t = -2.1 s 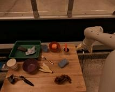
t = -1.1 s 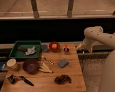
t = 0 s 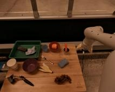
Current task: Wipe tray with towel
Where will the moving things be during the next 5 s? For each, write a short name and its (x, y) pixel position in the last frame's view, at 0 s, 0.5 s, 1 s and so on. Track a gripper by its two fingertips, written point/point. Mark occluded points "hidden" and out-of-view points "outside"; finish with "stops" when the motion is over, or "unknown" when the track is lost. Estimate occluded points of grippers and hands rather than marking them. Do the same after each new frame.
robot's right gripper: (77, 50)/(90, 53) (70, 48)/(82, 49) (57, 47)/(69, 46) (53, 48)/(65, 46) (52, 48)/(64, 46) (44, 46)/(55, 43) (33, 45)/(44, 41) (34, 45)/(45, 41) (28, 48)/(39, 43) (22, 52)/(32, 46) (22, 52)/(32, 46)

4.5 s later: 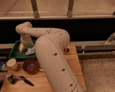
robot's right gripper: (22, 52)/(32, 46) (22, 52)/(32, 46) (23, 52)/(33, 46) (24, 53)/(33, 47) (25, 53)/(34, 47) (26, 53)/(34, 48) (27, 53)/(36, 48) (27, 54)/(36, 48) (27, 53)/(35, 48) (27, 55)/(35, 50) (29, 52)/(32, 50)

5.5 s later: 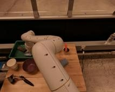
white crumpled towel: (29, 53) (32, 53) (31, 50) (28, 51) (25, 54) (32, 54) (32, 52) (31, 50) (28, 50) (28, 52) (30, 51)
robot's right gripper: (30, 52)/(31, 52) (33, 51)/(34, 51) (33, 49)/(33, 48) (27, 49)/(28, 49) (26, 53)/(26, 52) (33, 54)/(34, 54) (33, 51)/(34, 51) (33, 48)/(33, 48) (29, 48)/(29, 48) (28, 50)/(29, 50) (30, 50)/(30, 50)

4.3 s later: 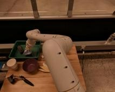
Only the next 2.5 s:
white crumpled towel: (27, 52) (29, 52) (31, 51) (31, 51) (28, 52) (26, 53)
robot's right gripper: (28, 50)/(29, 50) (28, 50)/(29, 50) (32, 50)/(33, 49) (32, 48)/(33, 48) (28, 48)/(28, 47) (26, 52)/(27, 52)

